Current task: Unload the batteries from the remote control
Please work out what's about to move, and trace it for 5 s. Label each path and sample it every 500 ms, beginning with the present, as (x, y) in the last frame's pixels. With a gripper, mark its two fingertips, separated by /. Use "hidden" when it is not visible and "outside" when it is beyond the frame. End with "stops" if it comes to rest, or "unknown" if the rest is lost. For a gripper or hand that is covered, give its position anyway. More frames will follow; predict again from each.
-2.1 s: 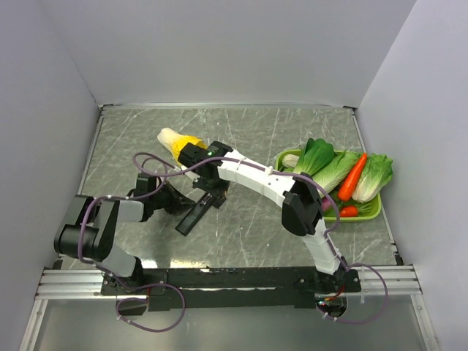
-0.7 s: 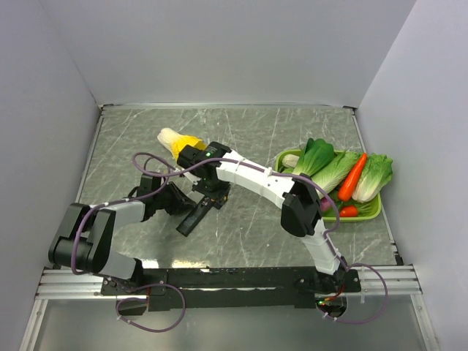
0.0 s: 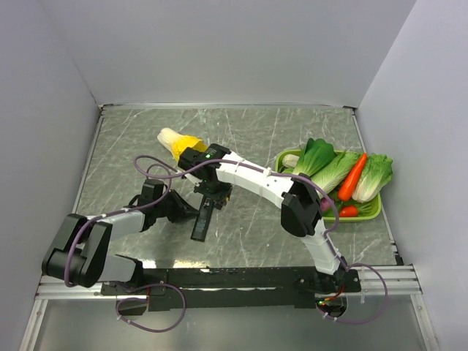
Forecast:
robot's left gripper: (197, 213)/(198, 211) (198, 206)/(199, 204) (197, 206)/(198, 204) (198, 207)/(199, 206) (202, 208)/(202, 207) (200, 207)/(202, 204) (201, 199)/(206, 193) (206, 199)/(210, 194) (207, 199)/(212, 193) (202, 198)/(210, 187) (201, 195)/(208, 184)

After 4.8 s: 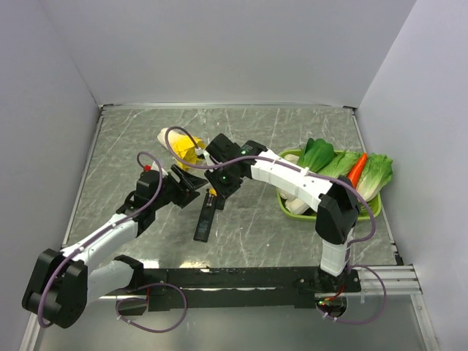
yellow-handled screwdriver: (213, 192) (214, 192) (218, 198) (220, 201) (219, 197) (219, 197) (217, 195) (221, 195) (223, 197) (219, 198) (217, 196)
robot's left gripper: (199, 192)/(206, 181) (208, 195)/(213, 189) (217, 186)/(217, 186) (218, 196)/(218, 196) (218, 194)/(218, 194) (218, 193)/(218, 193) (217, 193)/(217, 193) (211, 193)/(217, 179) (189, 188)/(189, 188) (197, 195)/(197, 195) (200, 200)/(200, 200)
robot's right gripper: (221, 199)/(223, 197) (218, 201)/(221, 199) (221, 201)/(227, 198) (223, 202)/(232, 190) (217, 207)/(225, 191) (216, 205)/(223, 193) (218, 197)/(221, 194) (230, 191)/(232, 188) (222, 195)/(224, 192) (220, 200)/(222, 196) (217, 193)/(218, 190)

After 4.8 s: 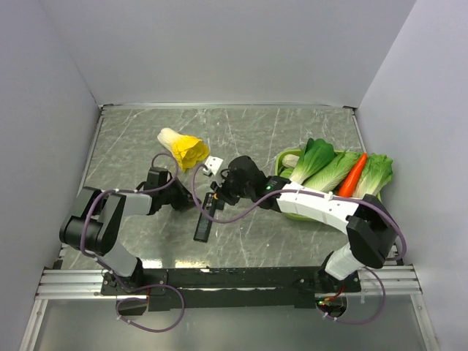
black remote control: (206, 218) (206, 218) (207, 218) (208, 218) (210, 218) (206, 218) (203, 218) (197, 216) (196, 216) (199, 218) (205, 225)
yellow-handled screwdriver: (218, 196) (217, 195) (217, 195) (216, 195) (215, 195) (218, 197) (221, 200) (223, 206) (222, 197) (231, 200) (230, 209)
small black battery: (208, 201) (208, 201) (209, 201) (209, 201) (210, 200) (210, 201) (209, 202) (210, 204) hidden (227, 188) (227, 188)
robot's left gripper: (200, 201)/(200, 201) (202, 201)/(202, 201) (203, 201)/(203, 201) (204, 200)/(204, 200) (203, 199)/(204, 197) (206, 196)/(207, 194) (209, 192)/(210, 191) (213, 193)/(213, 193) (196, 196)/(198, 195) (194, 211)/(196, 210) (198, 220)/(200, 218)
robot's right gripper: (217, 195)/(219, 192) (216, 191)/(218, 188) (216, 193)/(218, 190) (213, 193)/(214, 190) (208, 191)/(210, 188) (211, 193)/(213, 190) (221, 200)/(223, 198) (228, 211)/(230, 209) (224, 199)/(227, 196) (238, 202)/(240, 200) (236, 213)/(238, 211)

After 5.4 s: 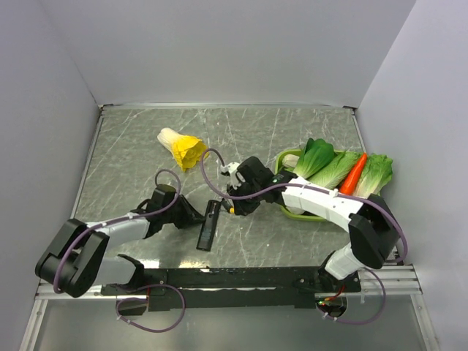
black remote control: (209, 225) (217, 226) (221, 223) (220, 223) (220, 222) stops
yellow-handled screwdriver: (231, 210) (222, 205) (220, 208) (237, 225) (251, 234) (258, 231) (253, 227) (237, 214) (246, 215) (248, 226) (245, 234)
small black battery cover: (227, 205) (227, 205) (227, 205) (227, 205) (227, 205) (227, 205) (224, 201) (217, 192) stops
small black battery: (213, 210) (208, 213) (207, 214) (206, 215) (205, 216) (205, 220) (208, 230) (221, 233) stops
robot's left gripper: (203, 220)/(204, 218) (209, 226)/(210, 225) (213, 223)/(216, 220) (194, 193)/(197, 191) (202, 200)/(204, 199) (203, 210)/(205, 209) (206, 220)/(208, 219) (207, 221)/(209, 219) (205, 209)/(208, 207) (206, 209)/(210, 207) (207, 212)/(211, 210)
robot's right gripper: (236, 213)/(238, 211) (226, 207)/(229, 205) (216, 199)/(218, 197) (238, 214)/(241, 212) (255, 235)/(258, 232) (264, 234)/(267, 233) (250, 231)/(253, 229) (236, 216)/(238, 214) (251, 211)/(253, 209) (249, 234)/(252, 232) (246, 237)/(248, 233)

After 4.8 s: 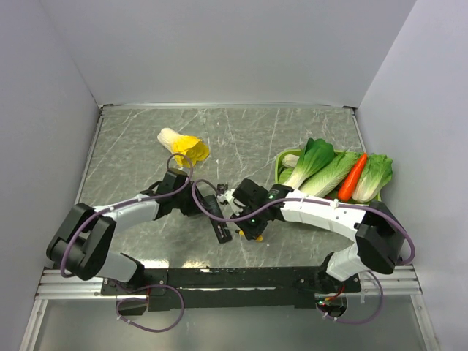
robot's left gripper: (206, 210)/(210, 207) (209, 211)/(212, 209) (206, 214)/(206, 214) (210, 228)/(210, 228) (212, 230)/(212, 230) stops

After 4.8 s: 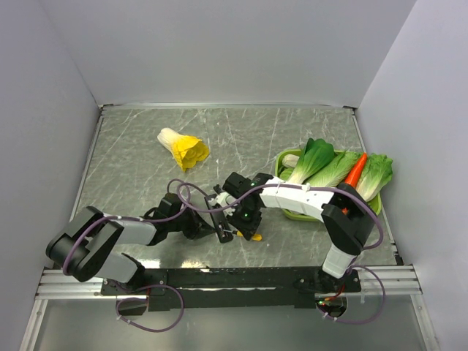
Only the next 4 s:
yellow-handled screwdriver: (244, 235) (242, 233) (239, 239) (244, 224) (250, 204) stops
small black battery: (224, 233) (221, 232) (214, 244) (211, 249) stops
robot's left gripper: (215, 230)/(215, 230) (216, 228)/(216, 228) (214, 225)/(214, 225) (187, 201)/(195, 194) (166, 198)/(184, 185) (169, 197)/(186, 187) (169, 198)/(187, 188) (170, 187)/(188, 180) (170, 185)/(187, 186)
robot's right gripper: (247, 238)/(249, 236) (246, 237)/(247, 234) (244, 237)/(245, 234) (242, 248)/(244, 245) (250, 205)/(253, 203) (248, 206)/(252, 204) (246, 209)/(253, 206) (246, 194)/(268, 183) (265, 205)/(285, 195)

